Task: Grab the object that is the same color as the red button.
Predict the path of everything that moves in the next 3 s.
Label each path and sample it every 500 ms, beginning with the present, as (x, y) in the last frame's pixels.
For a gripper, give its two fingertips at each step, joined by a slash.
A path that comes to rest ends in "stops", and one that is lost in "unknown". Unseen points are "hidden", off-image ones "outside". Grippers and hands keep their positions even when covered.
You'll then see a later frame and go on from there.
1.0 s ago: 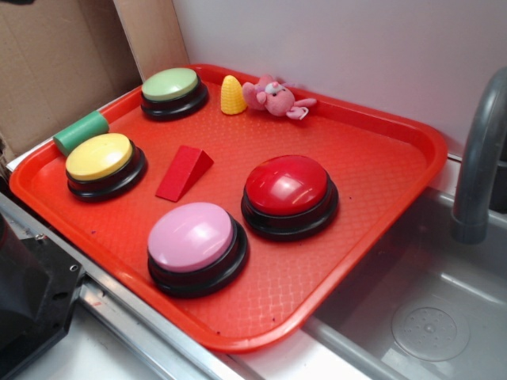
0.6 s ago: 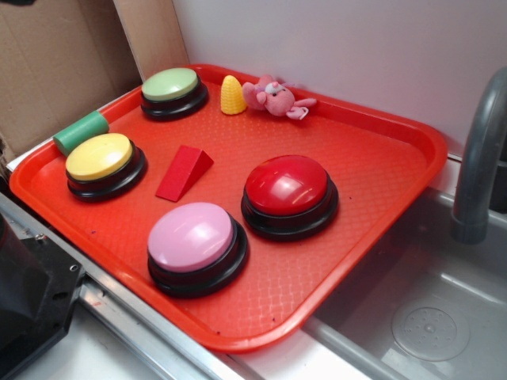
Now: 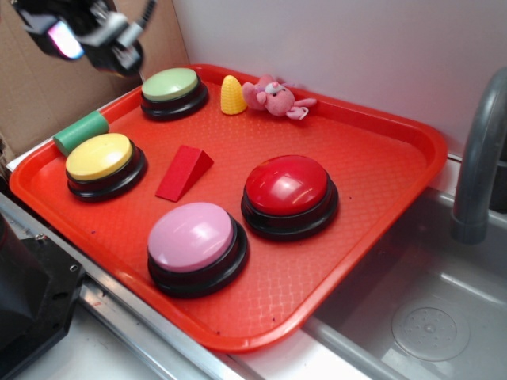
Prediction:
red wedge block: (184, 172) (184, 172) (184, 172) (178, 171) (183, 156) (193, 80) (196, 19)
robot's right gripper: (81, 56)/(127, 66) (147, 112)/(196, 122) (170, 143)/(214, 157) (176, 156)/(216, 171) (183, 152)/(217, 162) (200, 68)/(240, 73) outside

